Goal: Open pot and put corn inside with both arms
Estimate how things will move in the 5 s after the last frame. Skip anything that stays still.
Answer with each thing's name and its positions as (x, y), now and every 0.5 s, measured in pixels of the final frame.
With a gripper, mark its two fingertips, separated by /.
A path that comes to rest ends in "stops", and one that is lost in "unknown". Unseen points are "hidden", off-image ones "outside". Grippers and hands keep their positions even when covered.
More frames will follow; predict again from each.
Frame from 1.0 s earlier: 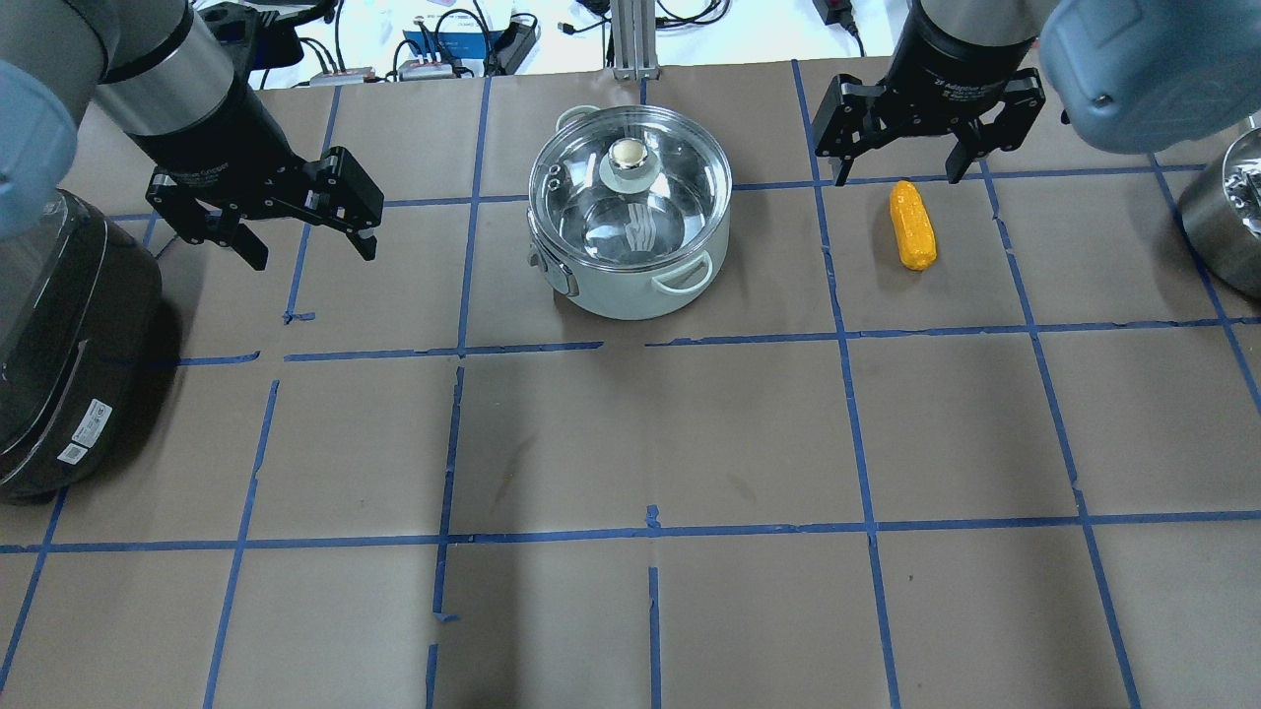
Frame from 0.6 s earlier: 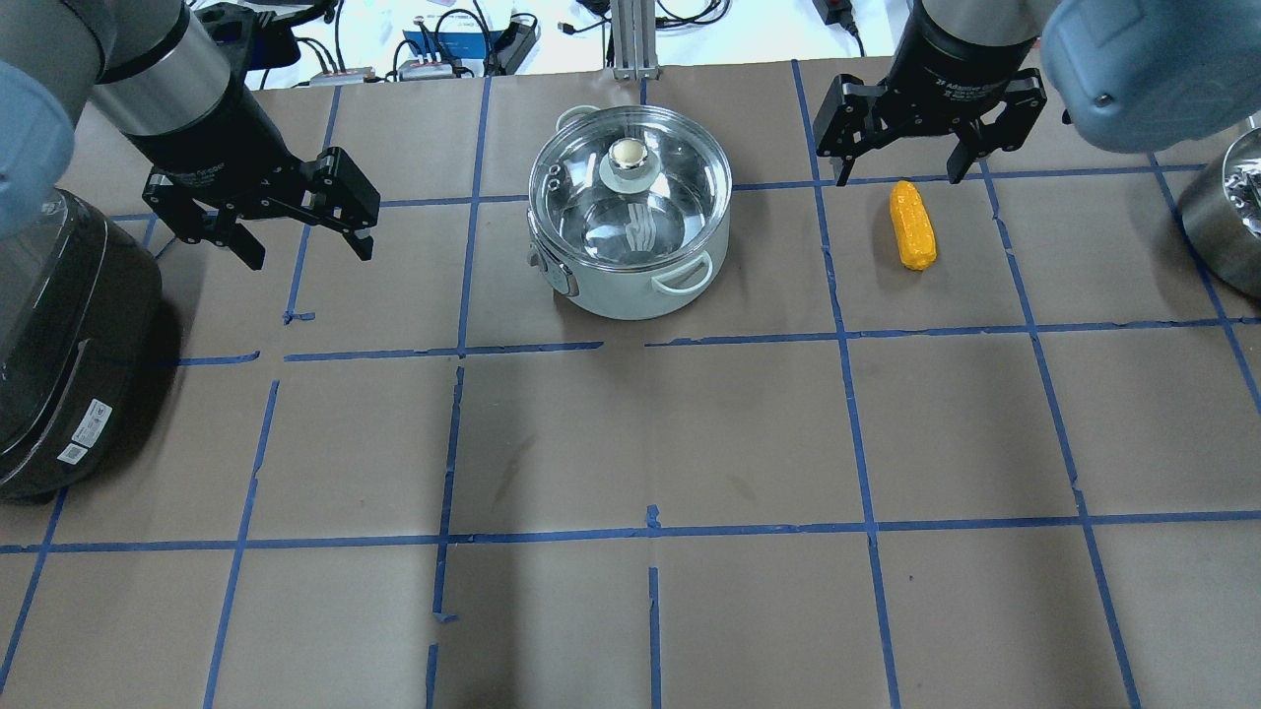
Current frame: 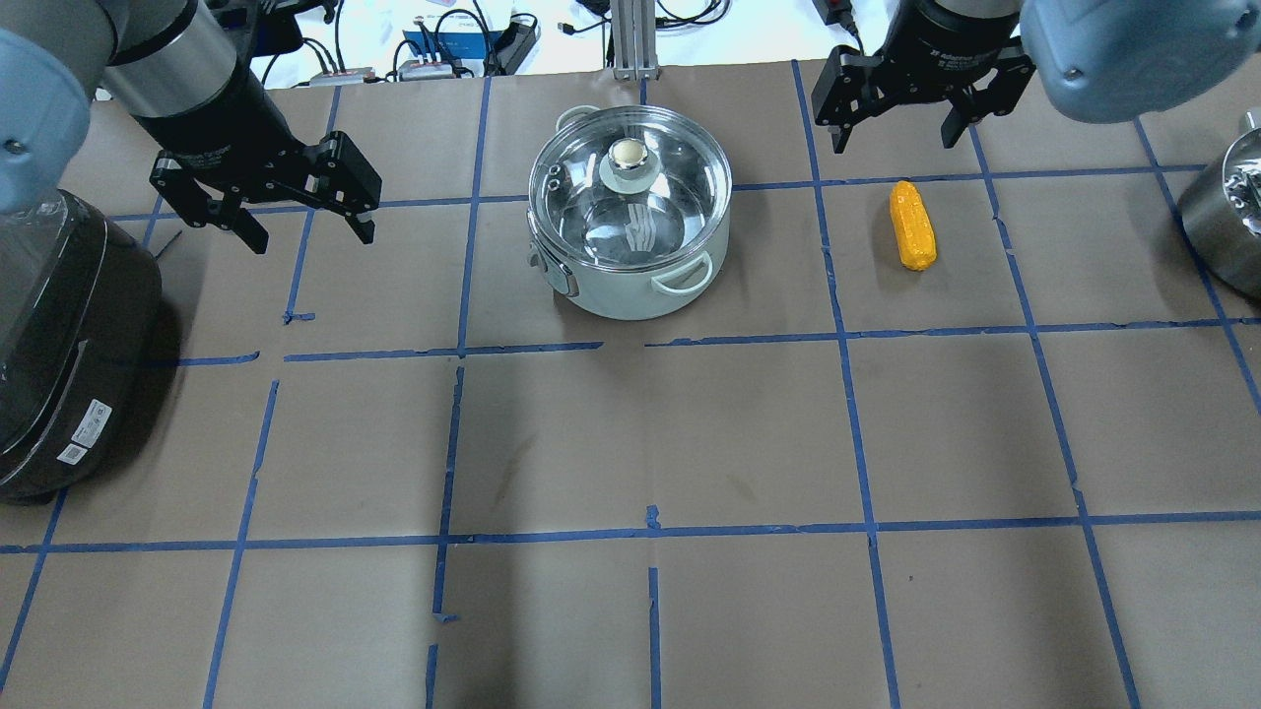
glass pot lid: (630, 183) (630, 183) (630, 183) (630, 183) (631, 183) (634, 183) (608, 171) (524, 134) (453, 118) (421, 164) (390, 211)
yellow corn cob: (912, 225) (912, 225) (912, 225) (913, 225) (917, 222) (939, 188) (922, 160) (829, 143) (749, 138) (705, 169) (661, 200)
robot's left gripper: (271, 246)/(369, 237) (373, 155)/(465, 146) (514, 108)/(594, 97) (579, 135)/(654, 123) (598, 160)/(672, 148) (602, 171)/(671, 160) (611, 158)/(652, 151) (509, 101)/(554, 93) (362, 108)/(405, 101) (340, 173)/(378, 166) (349, 209)/(384, 203)
robot's right gripper: (841, 144)/(941, 141) (854, 135)/(938, 132) (881, 189)/(950, 189) (886, 231)/(948, 231) (903, 226)/(932, 226) (925, 183)/(957, 183) (915, 161)/(952, 160) (820, 143)/(855, 140) (650, 154)/(683, 153) (632, 200)/(661, 199) (624, 204)/(668, 201)

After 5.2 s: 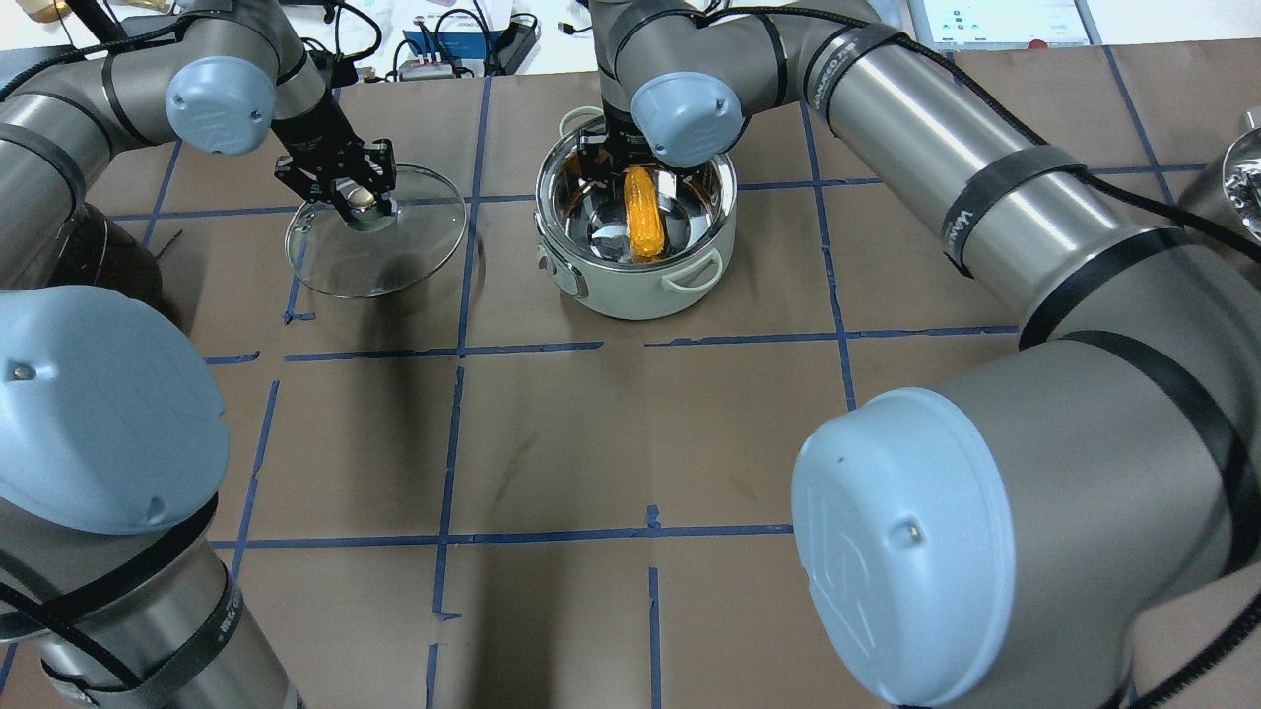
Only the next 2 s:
robot's left gripper: (352, 217)/(386, 211) (343, 223)/(392, 216) (275, 185)/(351, 173) (278, 170)/(370, 164) (296, 171)/(389, 169)
robot's right gripper: (617, 178)/(686, 175) (716, 144)/(809, 143) (847, 215)/(939, 216) (837, 203)/(941, 204) (834, 197)/(941, 198)

